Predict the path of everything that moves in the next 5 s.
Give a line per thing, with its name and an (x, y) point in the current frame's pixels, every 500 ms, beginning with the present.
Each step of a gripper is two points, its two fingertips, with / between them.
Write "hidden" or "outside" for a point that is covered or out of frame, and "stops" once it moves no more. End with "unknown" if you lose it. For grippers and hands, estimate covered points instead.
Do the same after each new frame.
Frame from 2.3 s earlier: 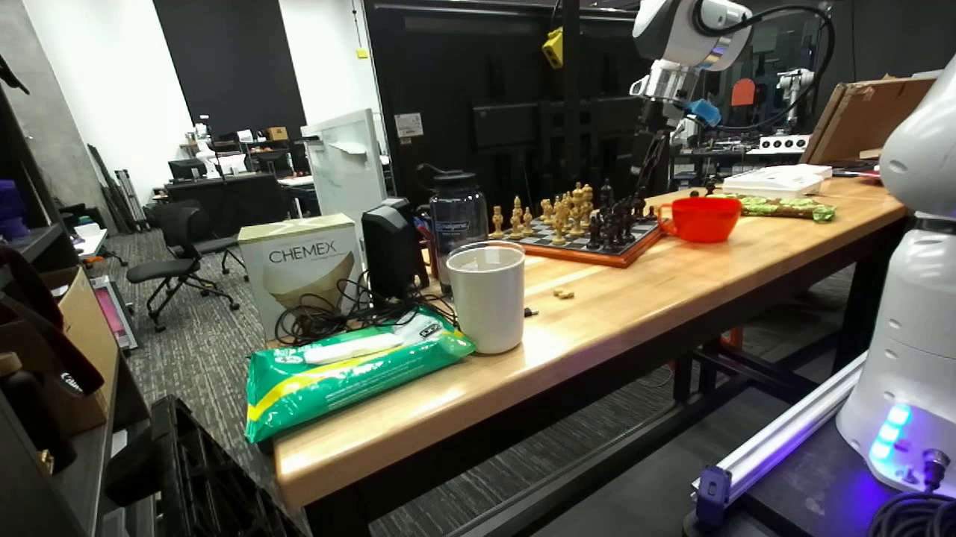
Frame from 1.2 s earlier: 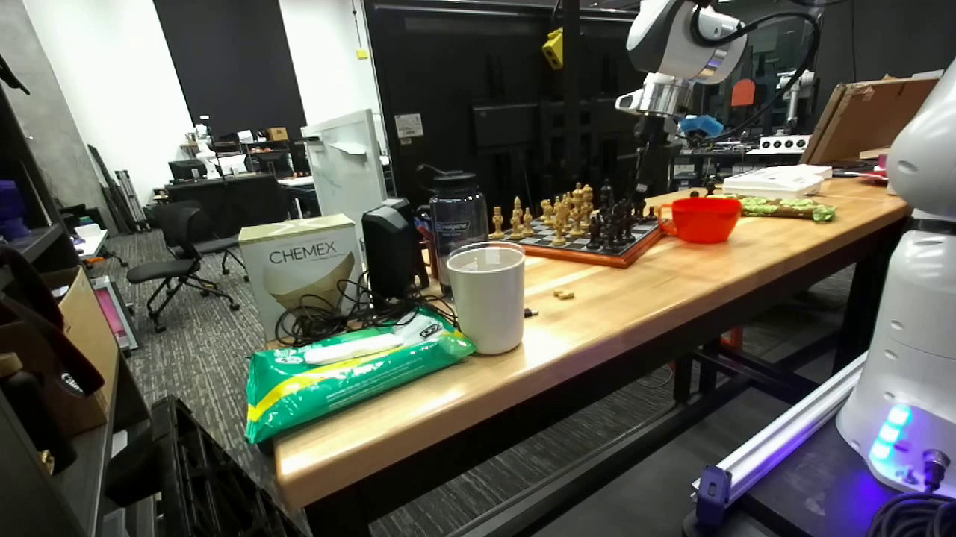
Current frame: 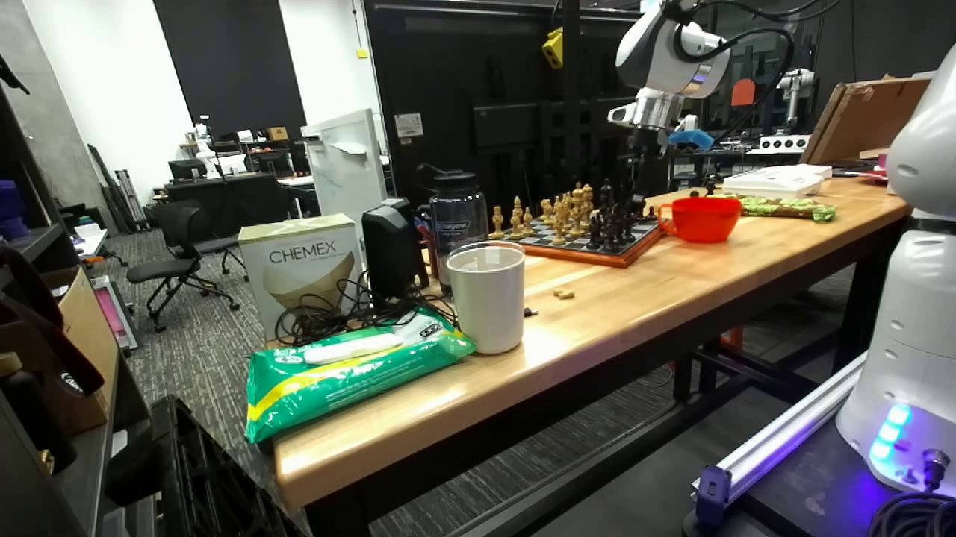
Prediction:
gripper: (623, 209)/(632, 215) (621, 215)/(627, 219) (621, 215)/(622, 217) (619, 212)/(621, 213) (623, 207)/(624, 209) (629, 201)/(631, 202) (635, 199)/(636, 201) (633, 200)/(634, 202) (635, 202)/(636, 204) (636, 200)/(638, 203) (634, 193)/(638, 199)

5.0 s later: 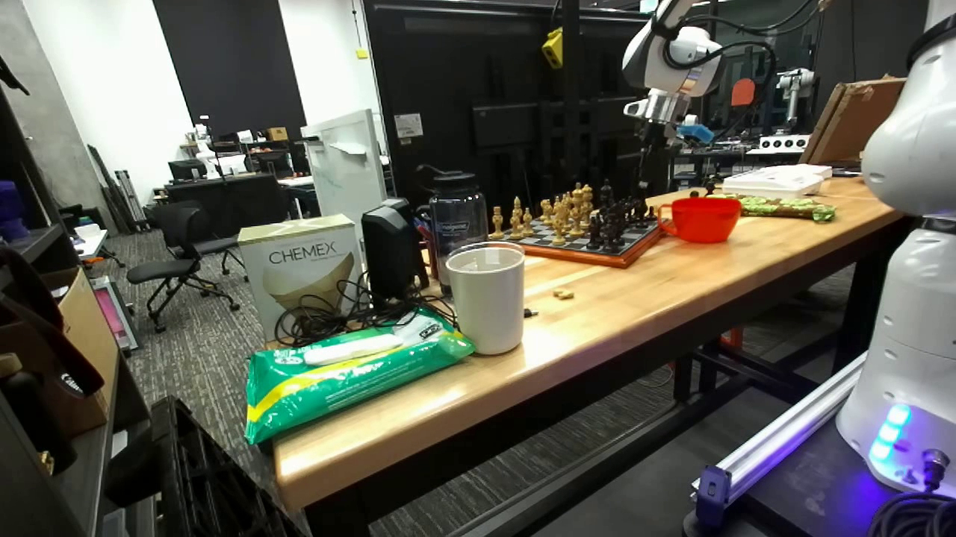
gripper: (634, 193)/(638, 199) (632, 188)/(637, 194) (636, 182)/(639, 189) (638, 175)/(639, 181) (640, 177)/(638, 183) stops

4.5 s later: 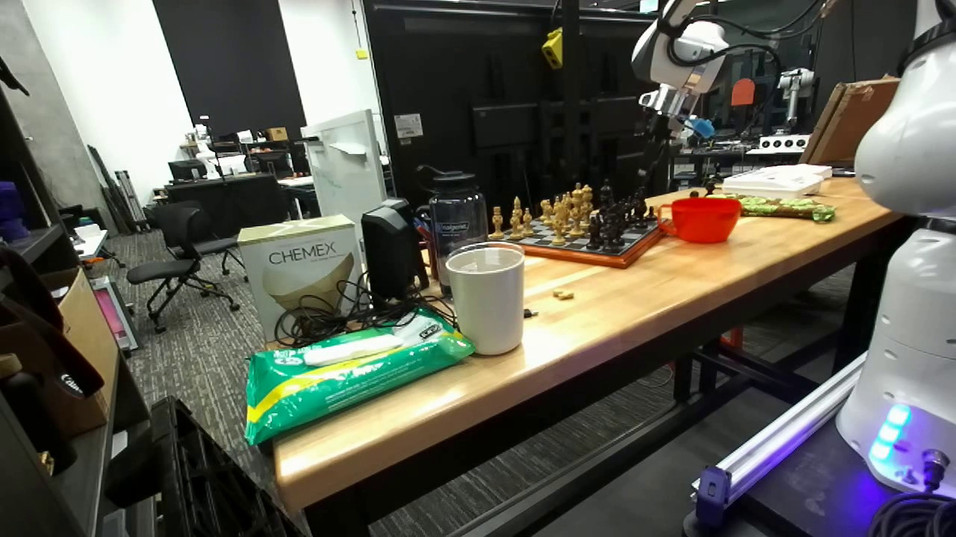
black chess piece: (639, 204) (639, 204) (639, 204) (640, 203) (641, 193) (643, 184) (643, 172) (639, 157) (633, 160) (630, 168) (630, 181)
gripper: (643, 180)/(638, 185) (643, 184)/(638, 189) (643, 188)/(638, 193) (640, 194)/(638, 196) (639, 193)/(638, 194) (642, 186)/(641, 187) (642, 164)/(641, 165) (637, 149)/(636, 150) (631, 156)/(630, 157) (628, 163)/(627, 164) (627, 176)/(627, 178)

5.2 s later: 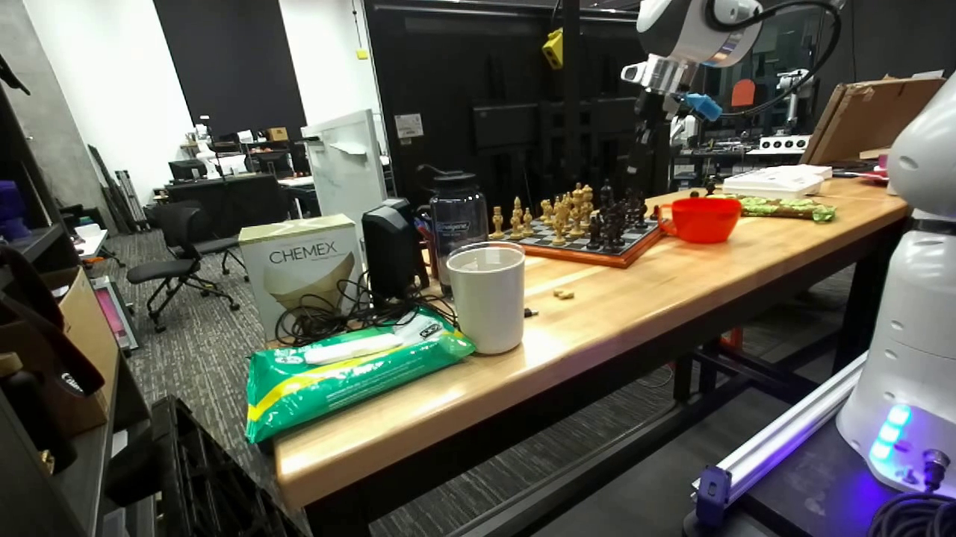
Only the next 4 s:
black chess piece: (630, 188) (629, 196) (627, 204) stops
gripper: (626, 183)/(626, 184) (625, 203)/(625, 204) (621, 208)/(620, 208) (620, 205)/(620, 205) (622, 203)/(620, 205) (626, 194)/(621, 196) (631, 179)/(626, 181) (640, 171)/(632, 172) (647, 167)/(636, 167)

